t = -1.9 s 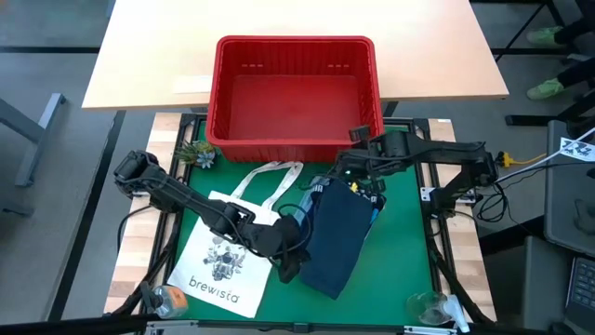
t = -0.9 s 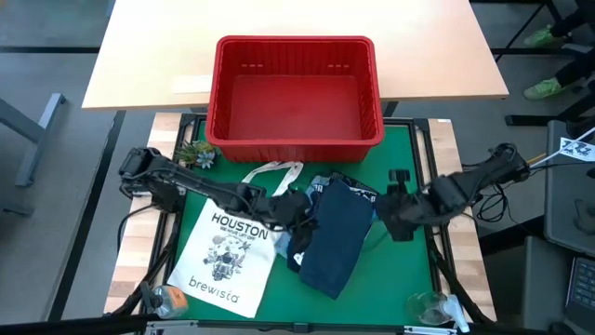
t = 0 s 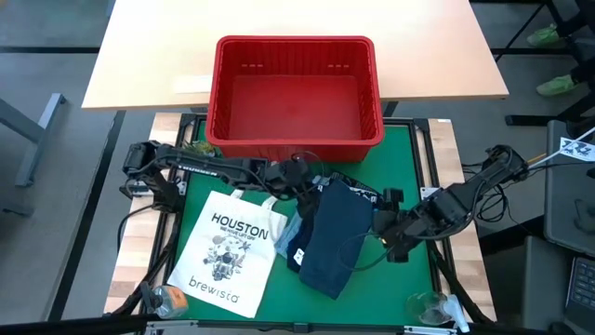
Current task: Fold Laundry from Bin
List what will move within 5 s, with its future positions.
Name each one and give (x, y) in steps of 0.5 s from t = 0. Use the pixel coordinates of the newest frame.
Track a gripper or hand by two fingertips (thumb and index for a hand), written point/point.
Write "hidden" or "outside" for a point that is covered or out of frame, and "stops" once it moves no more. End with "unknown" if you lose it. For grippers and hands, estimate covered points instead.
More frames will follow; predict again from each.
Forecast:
robot's left gripper: (319, 189)/(321, 192) (315, 179)/(318, 182) (312, 181)/(315, 184) (309, 175)/(315, 183) (298, 200)/(307, 207) (295, 205)/(304, 212) (298, 213)/(306, 219) (298, 214)/(306, 220) (299, 215)/(307, 220) (299, 220)/(308, 224) (300, 224)/(309, 228)
robot's right gripper: (374, 235)/(373, 220) (374, 242)/(374, 219) (384, 245)/(382, 222) (390, 246)/(387, 223) (392, 246)/(389, 223) (391, 257)/(396, 236) (381, 250)/(394, 236) (375, 242)/(387, 232) (364, 233)/(374, 226) (351, 226)/(361, 219) (342, 223)/(351, 216)

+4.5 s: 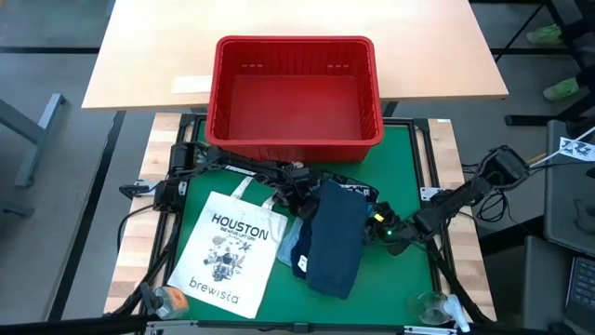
stack of folded blue underwear: (330, 234) (330, 234) (330, 234) (336, 236) (335, 239) (334, 239) (332, 236) (330, 233) (328, 226) (324, 204) (319, 178)
robot's left gripper: (299, 220)/(308, 224) (300, 224)/(309, 228) (301, 223)/(310, 228) (312, 230)/(319, 233) (320, 230)/(322, 231) (317, 229)/(319, 230) (317, 226)/(319, 227) (315, 222)/(317, 223) (313, 215)/(315, 216) (309, 201)/(311, 202) (305, 176)/(307, 176)
robot's right gripper: (351, 226)/(361, 219) (342, 223)/(351, 216) (344, 224)/(346, 221) (344, 224)/(345, 222) (339, 226)/(341, 224) (335, 225)/(336, 223) (334, 220)/(334, 218) (332, 215)/(333, 213) (327, 204)/(328, 202) (321, 188)/(322, 186) (319, 163)/(320, 162)

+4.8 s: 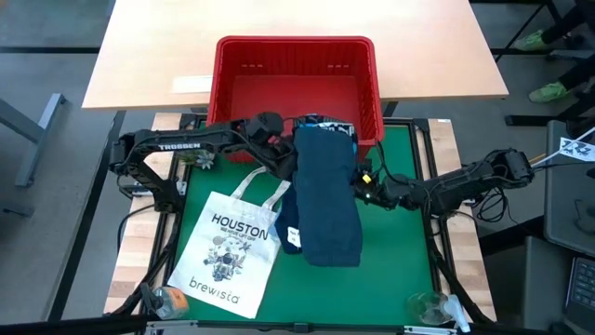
stack of folded blue underwear: (322, 192) (315, 158) (308, 124) (296, 95) (295, 93) (295, 94) (297, 96) stops
hand on the left: outside outside outside outside outside (258, 290)/(244, 280) (259, 290)/(245, 279) (259, 289)/(242, 278) (255, 287)/(236, 277) (246, 283)/(226, 274) (237, 280)/(217, 272)
hand on the right: outside outside outside outside outside (318, 291)/(330, 281) (318, 290)/(330, 280) (318, 288)/(333, 279) (325, 288)/(341, 280) (338, 289)/(355, 281) (350, 289)/(367, 282)
robot's left gripper: (306, 187)/(308, 187) (305, 157)/(306, 157) (299, 124)/(301, 123) (286, 99)/(287, 98) (279, 89)/(281, 88) (282, 93)/(283, 91) (281, 100)/(283, 98) (279, 99)/(283, 96) (277, 98)/(282, 95) (273, 85)/(278, 84) (266, 74)/(271, 73)
robot's right gripper: (319, 175)/(320, 173) (317, 144)/(318, 143) (317, 113)/(318, 112) (301, 91)/(302, 91) (296, 81)/(298, 81) (306, 85)/(308, 85) (314, 93)/(316, 93) (315, 94)/(317, 93) (317, 96)/(324, 94) (324, 93)/(332, 87) (338, 90)/(347, 82)

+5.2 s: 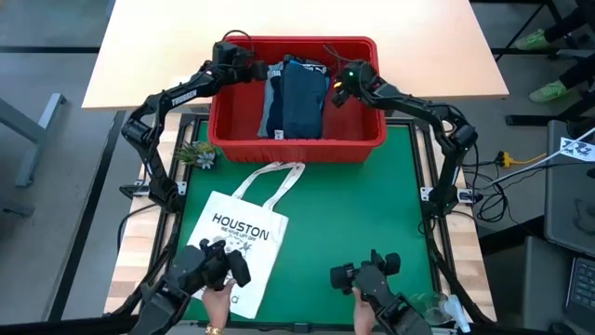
hand on the left: (233, 280)/(214, 272) (251, 305)/(235, 295) (259, 315)/(246, 305) (254, 306)/(239, 296) (256, 297)/(241, 288) (257, 288)/(243, 278) (250, 296)/(233, 286) outside outside outside outside
hand on the right: (354, 288)/(371, 282) (336, 298)/(352, 291) (325, 301)/(341, 294) (324, 293)/(339, 285) (321, 284)/(337, 277) (320, 279)/(335, 271) (314, 282)/(330, 274) outside outside outside outside
robot's left gripper: (264, 70)/(269, 69) (283, 74)/(287, 74) (282, 101)/(288, 106) (279, 101)/(284, 105) (281, 75)/(285, 77) (282, 92)/(285, 94) (282, 81)/(285, 82) (255, 68)/(257, 71) (206, 109)/(206, 110) (239, 154)/(239, 154) (244, 175)/(244, 175)
robot's right gripper: (341, 84)/(350, 77) (321, 73)/(329, 64) (313, 93)/(319, 85) (313, 95)/(320, 86) (313, 66)/(321, 57) (312, 84)/(319, 76) (306, 69)/(314, 60) (315, 56)/(319, 41) (355, 90)/(355, 89) (330, 161)/(330, 157) (349, 177)/(349, 174)

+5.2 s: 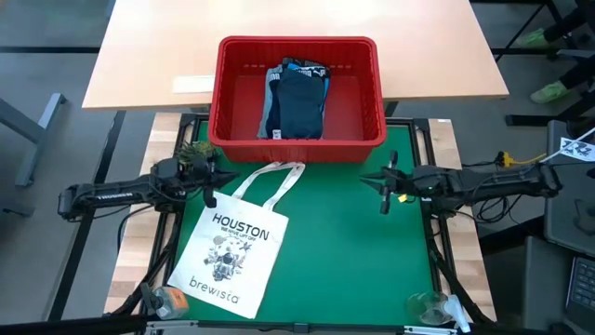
robot's right gripper: (358, 179)/(358, 176) (377, 183)/(378, 181) (380, 186)/(380, 183) (368, 194)/(368, 191) (366, 198)/(366, 196) (366, 198)/(366, 195) (368, 196)/(369, 193) (374, 191)/(374, 189) stops

